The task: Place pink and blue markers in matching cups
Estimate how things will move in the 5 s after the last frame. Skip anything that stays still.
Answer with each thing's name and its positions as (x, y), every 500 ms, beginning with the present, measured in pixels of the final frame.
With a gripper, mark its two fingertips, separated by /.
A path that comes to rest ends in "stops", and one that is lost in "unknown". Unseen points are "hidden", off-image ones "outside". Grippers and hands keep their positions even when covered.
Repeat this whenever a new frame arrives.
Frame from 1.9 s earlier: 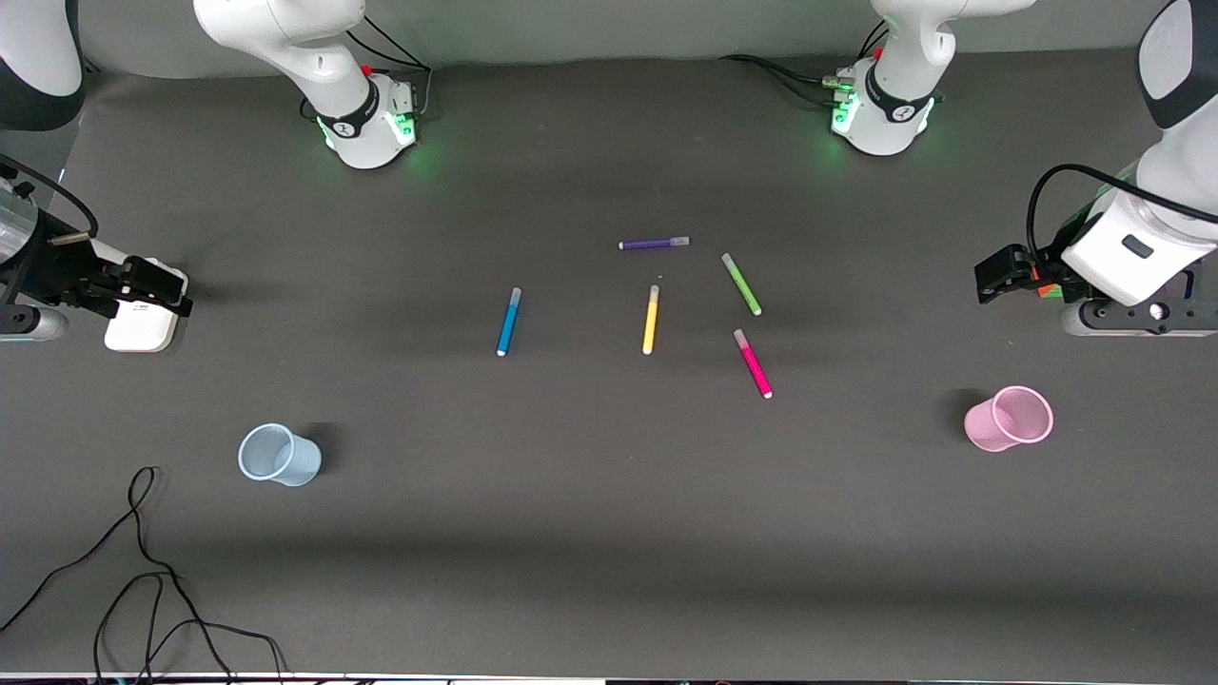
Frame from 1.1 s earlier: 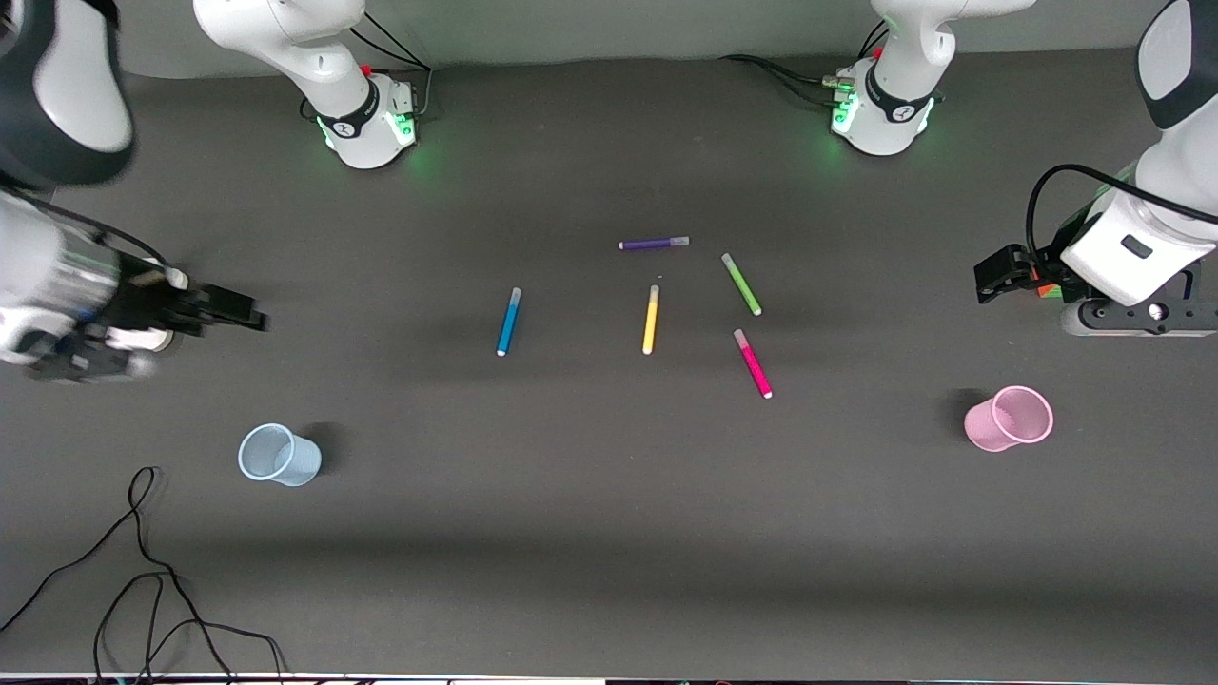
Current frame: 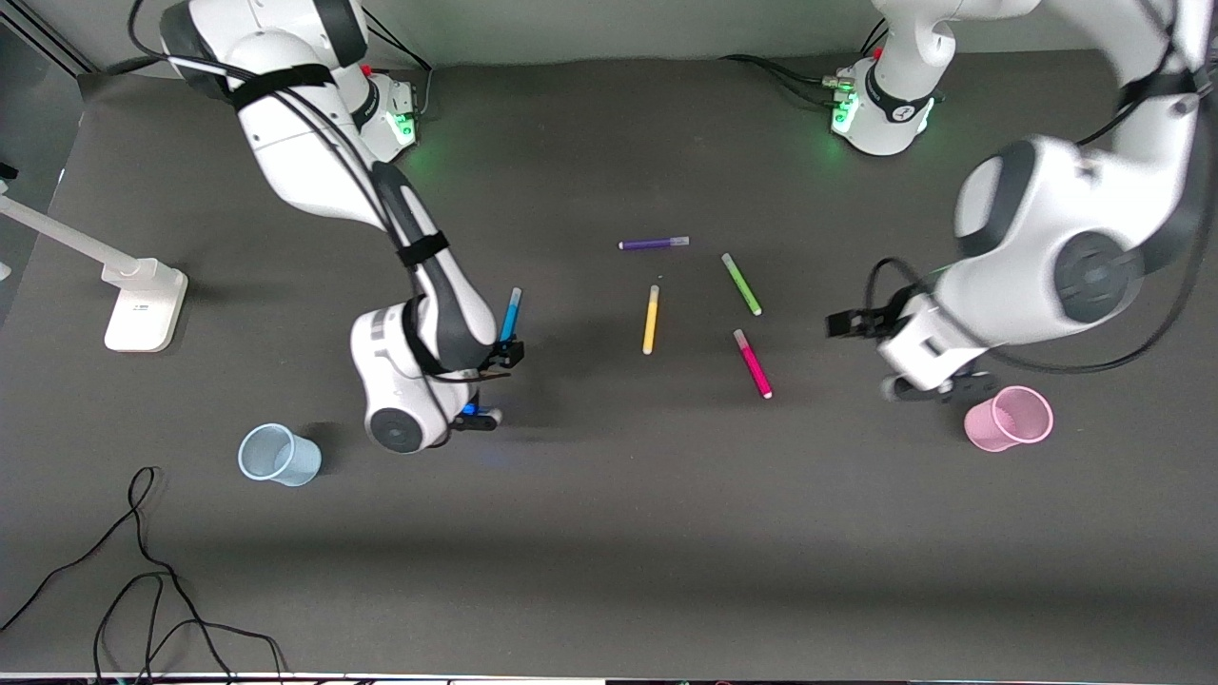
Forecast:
blue marker: (508, 322) (508, 322) (505, 322) (495, 331) (440, 370) (361, 414) (285, 452) (239, 474) (262, 463) stops
pink marker: (754, 363) (754, 363) (754, 363) (749, 365) (745, 365) (787, 365) (855, 365) (921, 377) (988, 401) (1032, 396) (1081, 393)
robot's left gripper: (836, 330)/(898, 329) (751, 365)/(805, 355) (734, 368)/(782, 357) (718, 359)/(760, 343) (723, 359)/(752, 348) (738, 360)/(746, 357) (802, 367)/(812, 365) (929, 362)/(940, 364) (988, 380)/(1000, 385) (1040, 372)/(1050, 379) (1099, 353)/(1110, 360)
robot's right gripper: (465, 336)/(512, 338) (479, 328)/(523, 328) (495, 326)/(508, 326) (492, 330)/(501, 331) (450, 371)/(459, 373) (267, 429)/(278, 433) (206, 477)/(216, 482) (236, 468)/(245, 473) (233, 461)/(252, 470) (217, 452)/(267, 475) (211, 450)/(261, 473)

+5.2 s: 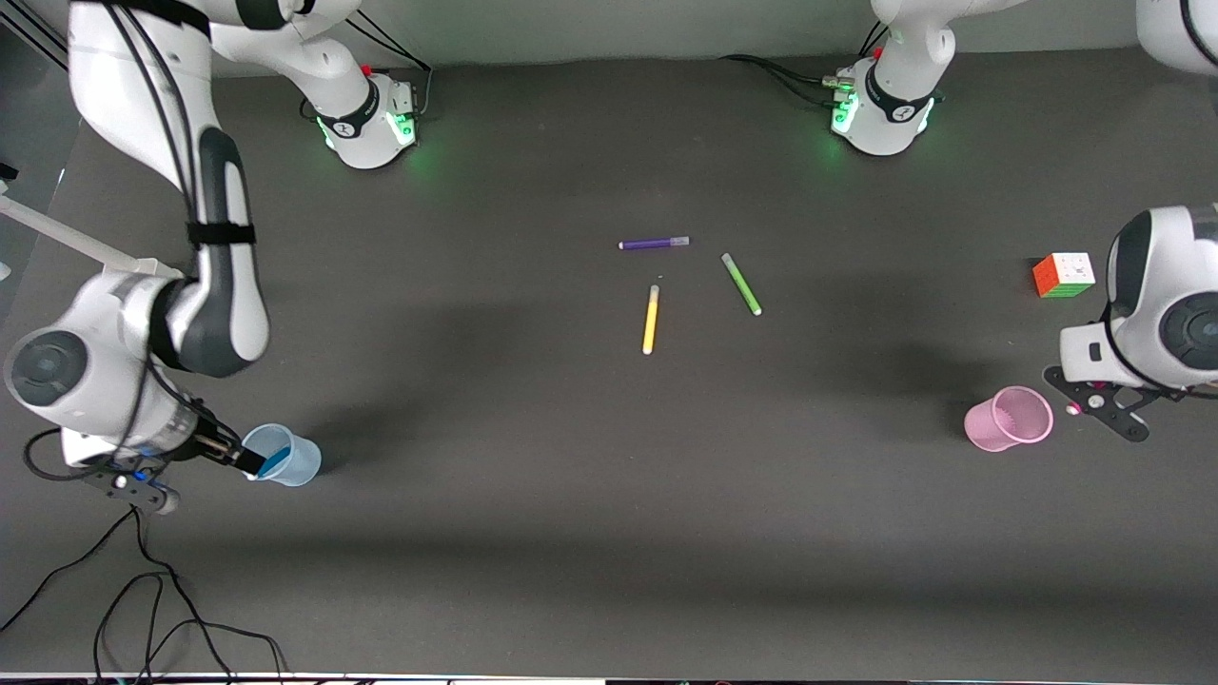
pink marker: (1096, 392) (1097, 400) (1078, 400) (1074, 403) (1052, 406) (1034, 411) (1021, 417) stops
robot's left gripper: (1112, 362)/(1123, 369) (1101, 383)/(1110, 391) (1077, 392)/(1084, 401) (1085, 393)/(1091, 402) (1066, 389)/(1071, 398) (1053, 387)/(1066, 412) (1054, 374)/(1094, 426) (1031, 331)/(1103, 376) (1013, 325)/(1096, 340) (1062, 340)/(1152, 345) (1054, 316)/(1142, 322)
robot's right gripper: (204, 441)/(255, 464) (149, 378)/(211, 386) (100, 325)/(164, 330) (131, 323)/(191, 331) (139, 302)/(199, 308) (141, 270)/(201, 272) (159, 265)/(220, 266) (168, 265)/(232, 264) (160, 266)/(225, 265) stops

